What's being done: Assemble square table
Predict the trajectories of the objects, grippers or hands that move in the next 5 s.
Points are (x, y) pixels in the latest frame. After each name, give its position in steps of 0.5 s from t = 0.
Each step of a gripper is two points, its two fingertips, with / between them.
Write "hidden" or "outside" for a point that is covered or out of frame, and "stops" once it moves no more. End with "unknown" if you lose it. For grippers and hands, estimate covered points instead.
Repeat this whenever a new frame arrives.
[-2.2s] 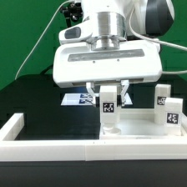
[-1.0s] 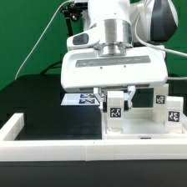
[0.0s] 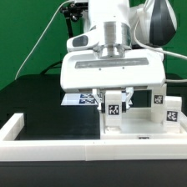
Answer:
gripper: (105, 112)/(120, 112) (106, 114)/(121, 114) (98, 113)/(130, 111) (98, 101)/(133, 98) (99, 102)/(134, 99) (105, 106)/(138, 99) (102, 103)/(135, 96) (102, 103)/(135, 96) (98, 104)/(132, 101) (107, 104)/(125, 102) (108, 103)/(123, 102)

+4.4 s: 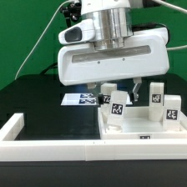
gripper: (105, 104)/(127, 101) (108, 103)/(123, 102) (108, 103)/(123, 102) (112, 103)/(122, 105) (114, 104)/(123, 106) (104, 106)/(131, 107) (102, 107)/(136, 105) (102, 109)/(136, 105) (105, 109)/(130, 105) (110, 108)/(124, 106) (108, 108)/(124, 107)

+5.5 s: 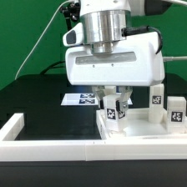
white square tabletop with legs: (144, 126) (146, 127) (146, 127) (146, 127) (146, 127) (146, 127) (146, 127) (148, 127) stops
gripper: (107, 109)/(119, 110) (106, 109)/(121, 111) (104, 111)/(137, 111) (104, 112)/(138, 108) (103, 112)/(133, 108) (111, 111)/(126, 109) (110, 111)/(126, 110) (111, 111)/(124, 112) (112, 110)/(123, 112) (104, 110)/(136, 112) (102, 110)/(138, 108)

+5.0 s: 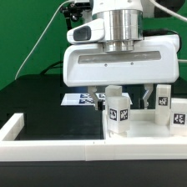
gripper: (102, 110)/(138, 108) (103, 110)/(133, 107) (111, 109)/(125, 108) (110, 109)/(125, 109) (112, 109)/(124, 111) (112, 109)/(121, 111) (106, 108)/(133, 112) (100, 109)/(136, 109) (99, 110)/(133, 108) (108, 110)/(123, 109) (108, 110)/(124, 111)

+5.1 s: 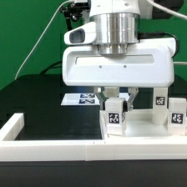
gripper: (109, 110)/(124, 111) (116, 110)/(125, 113) (117, 110)/(125, 113) (106, 109)/(135, 112) (99, 110)/(135, 109) (102, 111)/(128, 109) (107, 111)/(123, 110) (108, 111)/(121, 112) (113, 110)/(120, 113) (111, 108)/(127, 114) (104, 109)/(138, 111)

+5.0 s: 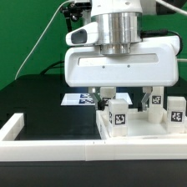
white square tabletop with legs: (144, 126) (144, 126) (144, 126) (144, 126) (146, 126) (147, 127) stops
gripper: (104, 109)/(138, 111) (102, 111)/(137, 109) (109, 111)/(128, 110) (110, 111)/(125, 111) (113, 110)/(124, 112) (116, 109)/(122, 113) (111, 109)/(134, 115) (104, 111)/(139, 111) (103, 112)/(138, 110) (111, 112)/(127, 110) (110, 111)/(125, 111)

